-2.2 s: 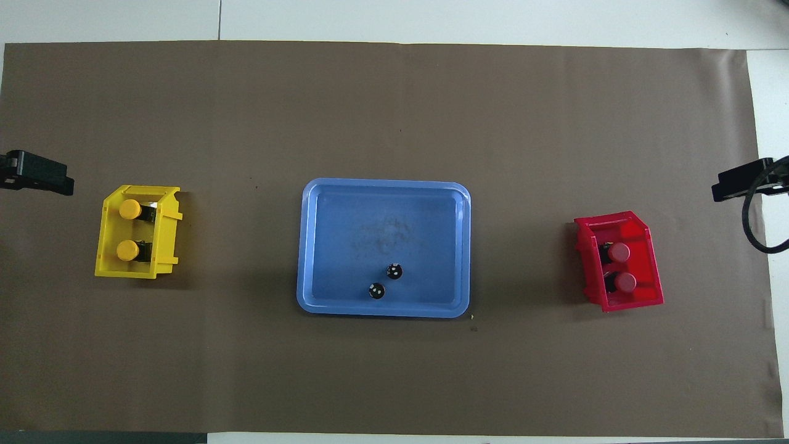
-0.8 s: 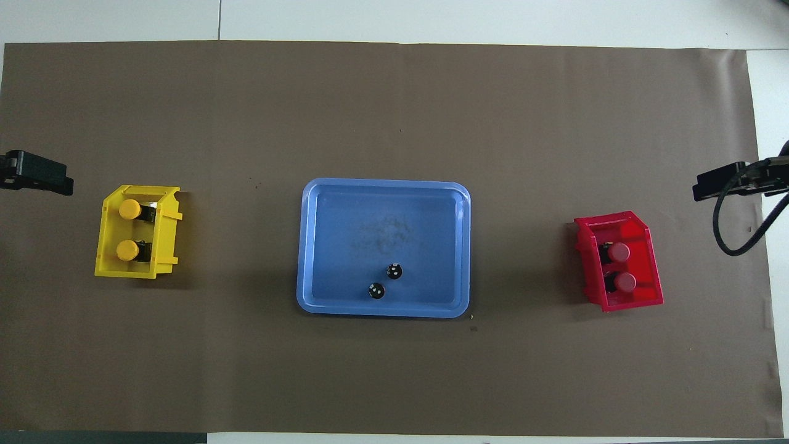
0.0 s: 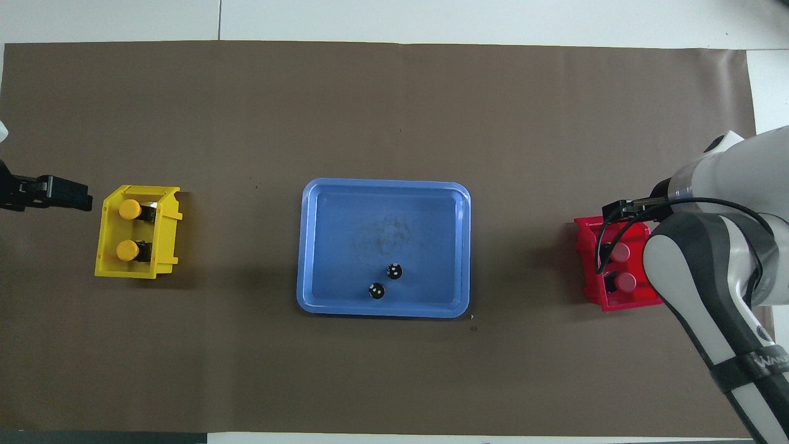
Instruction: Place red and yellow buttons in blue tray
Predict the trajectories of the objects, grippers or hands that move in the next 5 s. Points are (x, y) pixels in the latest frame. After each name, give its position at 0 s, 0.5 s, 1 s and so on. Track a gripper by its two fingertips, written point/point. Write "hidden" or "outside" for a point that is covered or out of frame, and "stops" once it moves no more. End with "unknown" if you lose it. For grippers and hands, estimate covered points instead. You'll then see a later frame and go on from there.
yellow button with black base: (133, 250) (133, 250) (133, 250) (133, 250) (133, 250) (133, 250) (133, 250) (130, 247) (136, 234) (177, 223) (257, 220)
red button with black base: (615, 253) (615, 253) (615, 253) (615, 253) (618, 247) (625, 237) (573, 211) hidden hidden hidden hidden
robot's left gripper: (83, 202)/(20, 203) (96, 208)/(40, 209) (122, 221)/(79, 221) (131, 233)/(92, 236) (140, 245)/(103, 248) (141, 245)/(106, 247) (143, 248)/(110, 251) (135, 243)/(115, 245) (101, 227)/(77, 230) (190, 212)/(165, 217) (261, 202)/(238, 209)
robot's right gripper: (652, 216)/(608, 219) (634, 233)/(600, 236) (635, 240)/(602, 244) (634, 245)/(605, 249) (629, 246)/(608, 249) (637, 241)/(616, 243) (613, 192)/(589, 195) (458, 198)/(436, 199) (419, 216)/(399, 218) (412, 217)/(391, 220) (446, 189)/(398, 192)

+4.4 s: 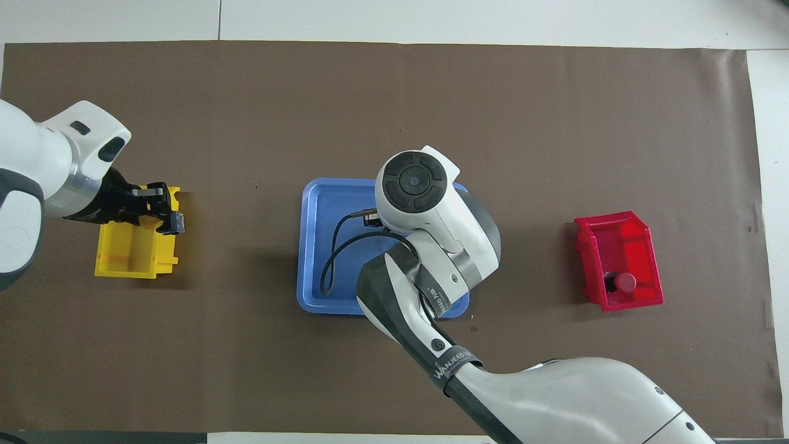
yellow button with black base: (162, 223) (241, 221) (315, 219) (363, 223) (365, 218) stops
red button with black base: (620, 282) (620, 282) (620, 282) (620, 282) (620, 282) (620, 282) (620, 282) (620, 282) (620, 281) (549, 252) (471, 221)
robot's left gripper: (165, 213)/(140, 217) (246, 203)/(222, 210) (325, 209)/(303, 214) (367, 216)/(347, 219) (371, 208)/(351, 211) (372, 207)/(348, 211) (360, 197)/(312, 205) (179, 165)/(117, 170) (72, 166)/(9, 170) (68, 185)/(2, 188) (86, 192)/(21, 195)
robot's right gripper: (413, 217)/(393, 220) (426, 203)/(387, 207) (554, 181)/(502, 179) (634, 222)/(586, 223) (647, 255)/(608, 256) (641, 267)/(606, 270) (642, 272)/(609, 277) (639, 275)/(610, 280) (633, 275)/(613, 279) (620, 231)/(598, 234) (472, 215)/(450, 214)

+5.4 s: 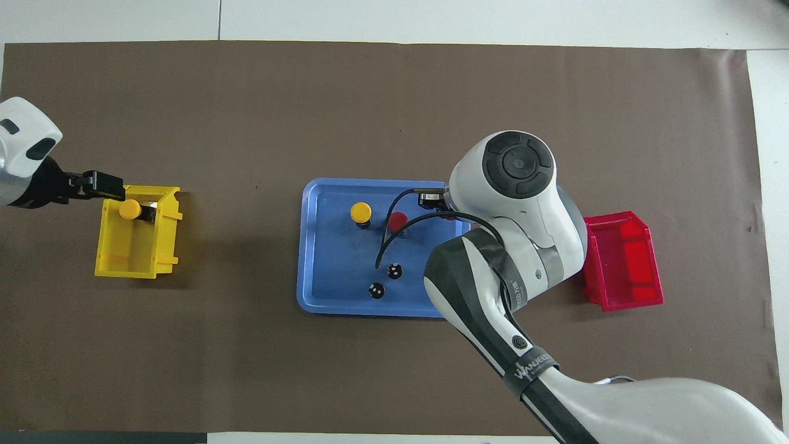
yellow button with black base: (137, 211) (137, 211) (137, 211) (137, 211) (137, 211) (119, 208) (187, 191) (285, 196) (324, 214) (323, 225) (323, 225)
robot's left gripper: (118, 193)/(64, 196) (138, 196)/(101, 199) (141, 203)/(110, 206) (144, 203)/(114, 206) (140, 204)/(115, 206) (126, 203)/(104, 206) (174, 174)/(148, 181) (294, 183)/(273, 191) (329, 200)/(309, 208) (327, 214)/(308, 221) (328, 212)/(309, 219)
robot's right gripper: (461, 207)/(441, 205) (448, 213)/(428, 212) (455, 211)/(417, 208) (554, 162)/(500, 153) (756, 177)/(682, 171) outside/(734, 183) outside/(728, 197) outside/(728, 201) stops

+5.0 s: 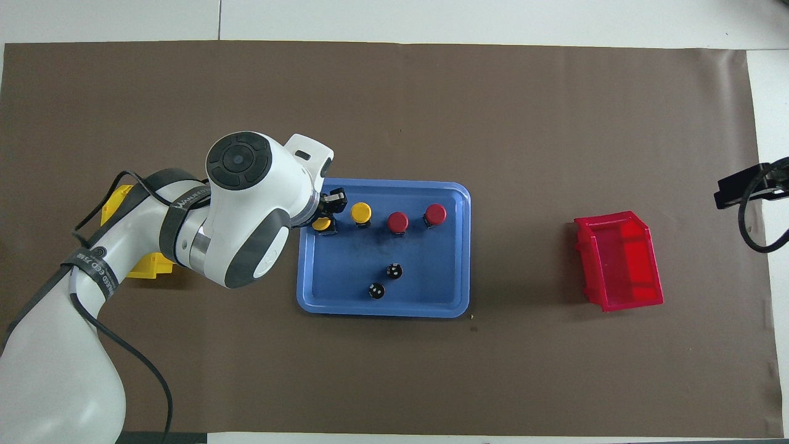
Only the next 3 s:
robot's left gripper: (328, 212)/(309, 219) (334, 211)/(303, 222) (319, 203)/(273, 216) (202, 179)/(146, 186) (92, 199)/(24, 205) (62, 212)/outside (66, 207)/outside

